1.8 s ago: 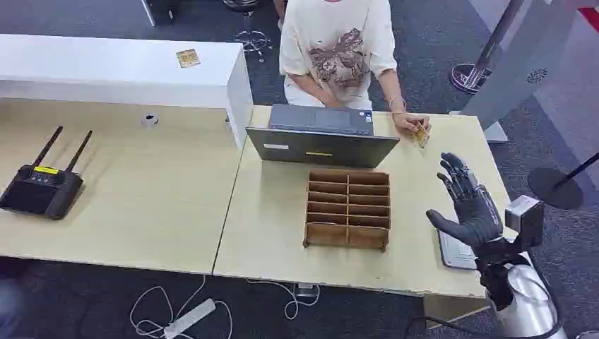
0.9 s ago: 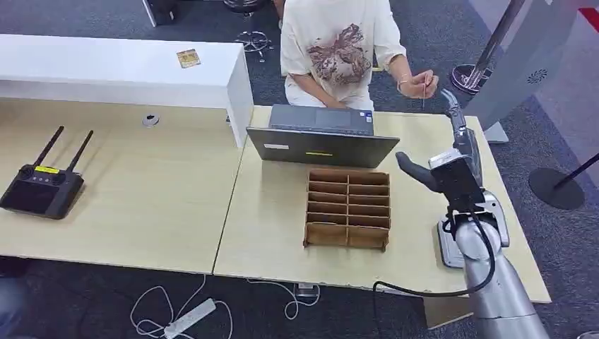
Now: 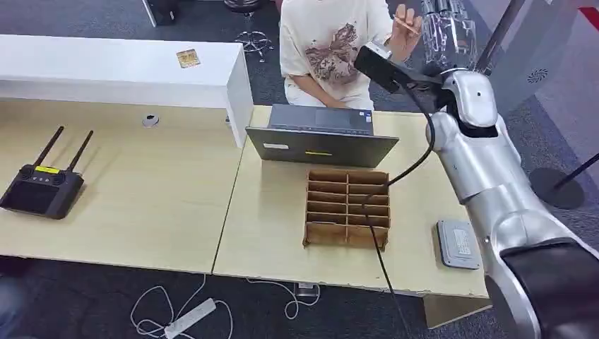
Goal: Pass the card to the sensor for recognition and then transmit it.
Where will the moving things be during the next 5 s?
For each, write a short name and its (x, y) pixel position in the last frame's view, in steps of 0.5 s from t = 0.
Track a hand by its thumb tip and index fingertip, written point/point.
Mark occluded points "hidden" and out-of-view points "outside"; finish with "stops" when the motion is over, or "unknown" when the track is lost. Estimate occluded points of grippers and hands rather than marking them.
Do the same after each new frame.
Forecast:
gold card: (406, 25) (401, 57) (412, 51) (421, 46) (420, 47) (411, 63) (415, 78) (432, 93) (446, 110) (462, 125) (479, 139)
robot hand: (401, 67)/(423, 0) (399, 66)/(420, 0) (412, 59)/(426, 21) (423, 52)/(431, 37) (421, 52)/(430, 38) (415, 66)/(425, 52) (421, 80)/(431, 65) (437, 94)/(451, 80) (450, 111)/(467, 98) (467, 126)/(483, 114) (484, 142)/(500, 130)
human hand on the right: (398, 26)/(402, 7) (392, 51)/(402, 52) (402, 54)/(412, 47) (408, 55)/(418, 43) (409, 65)/(414, 53) (407, 112)/(418, 114) (406, 140)/(420, 150) (407, 141)/(420, 150) (407, 141)/(420, 149) (408, 139)/(418, 147) (408, 137)/(416, 145)

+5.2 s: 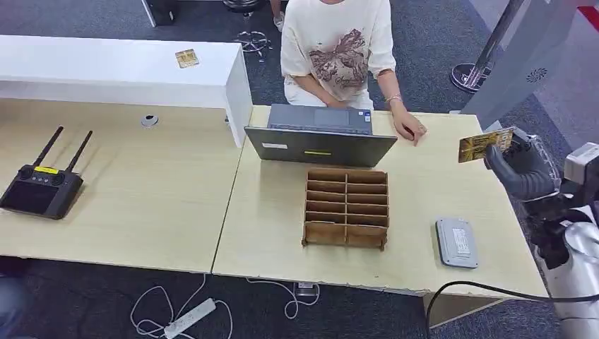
gold card: (486, 145) (488, 156) (489, 166) (489, 173) (491, 181) (493, 195) (494, 209) (494, 217) (486, 222) (477, 228) (473, 234)
robot hand: (490, 148)/(506, 136) (492, 158)/(509, 147) (494, 168)/(510, 158) (494, 174)/(509, 164) (496, 183)/(510, 173) (498, 197)/(512, 186) (501, 211)/(515, 200) (499, 219)/(515, 209) (492, 224)/(507, 214) (483, 231)/(497, 221) (478, 236)/(493, 227)

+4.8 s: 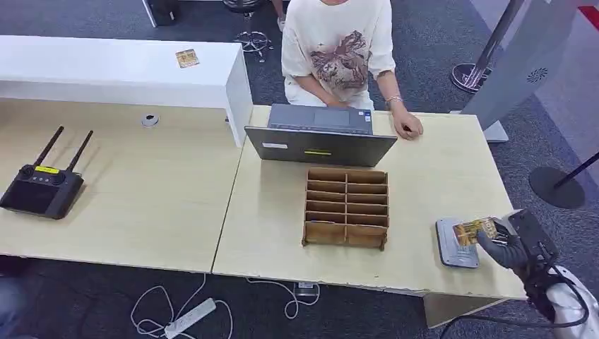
gold card: (475, 231) (472, 239) (470, 244) (468, 245) (466, 242) (477, 225) (488, 190) (479, 149) (461, 109) (449, 89) (443, 75)
robot hand: (479, 233)/(494, 224) (476, 240)/(491, 231) (474, 245)/(489, 236) (471, 246)/(487, 237) (470, 242)/(485, 233) (482, 226)/(498, 217) (492, 193)/(509, 183) (481, 152)/(498, 141) (462, 113)/(476, 100) (451, 94)/(460, 80) (446, 80)/(449, 65)

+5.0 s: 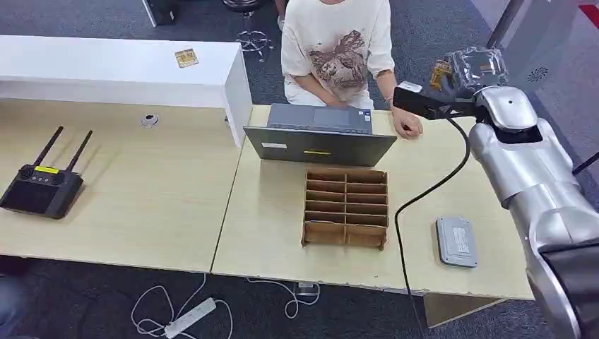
gold card: (443, 75) (438, 78) (429, 79) (422, 78) (418, 82) (412, 95) (406, 108) (403, 111) stops
robot hand: (446, 80)/(449, 65) (441, 83)/(445, 67) (431, 86)/(434, 68) (423, 88)/(427, 57) (425, 97)/(436, 46) (442, 115)/(462, 64) (458, 133)/(488, 81) (438, 186)/(476, 131) (408, 247)/(454, 190) (399, 257)/(436, 201) (394, 253)/(419, 198)
human hand on the right: (405, 137)/(414, 135) (426, 107)/(434, 114) (420, 94)/(428, 102) (415, 84)/(423, 92) (410, 87)/(419, 93) (405, 100)/(414, 102) (400, 113)/(409, 111) stops
human hand on the left: (344, 107)/(343, 113) (344, 107)/(343, 113) (344, 107)/(343, 113) (344, 107)/(343, 113) (344, 107)/(343, 113) (344, 107)/(343, 113) (344, 107)/(343, 113) (344, 107)/(343, 113) (344, 107)/(343, 113) (347, 87)/(350, 93) (351, 62)/(359, 67)

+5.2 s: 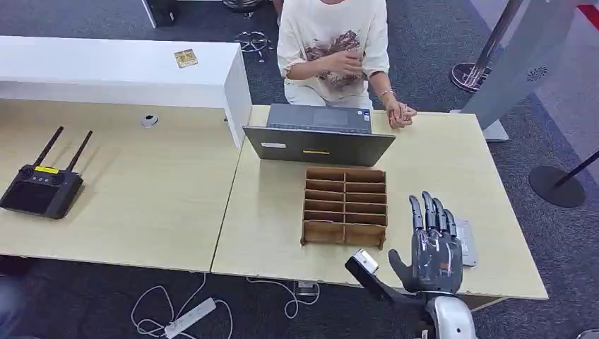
robot hand: (392, 252)/(412, 198) (386, 254)/(402, 200) (381, 255)/(394, 201) (378, 253)/(390, 199) (379, 248)/(389, 196) (379, 246)/(389, 194) (378, 243)/(387, 193) (374, 244)/(382, 197) (372, 245)/(377, 203) (373, 246)/(377, 212) (372, 245)/(377, 211)
human hand on the left: (353, 51)/(362, 57) (332, 30)/(341, 30) (318, 31)/(325, 28) (330, 104)/(328, 111) stops

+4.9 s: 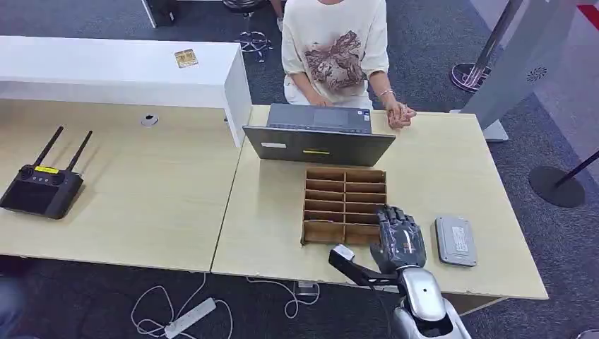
robot hand: (373, 245)/(378, 212) (369, 243)/(371, 210) (365, 239)/(368, 209) (364, 236)/(363, 212) (365, 230)/(362, 219) (363, 223)/(362, 212) (362, 216)/(361, 206) (359, 211)/(358, 200) (358, 198)/(356, 187) (348, 180)/(345, 170) (339, 134)/(337, 123)

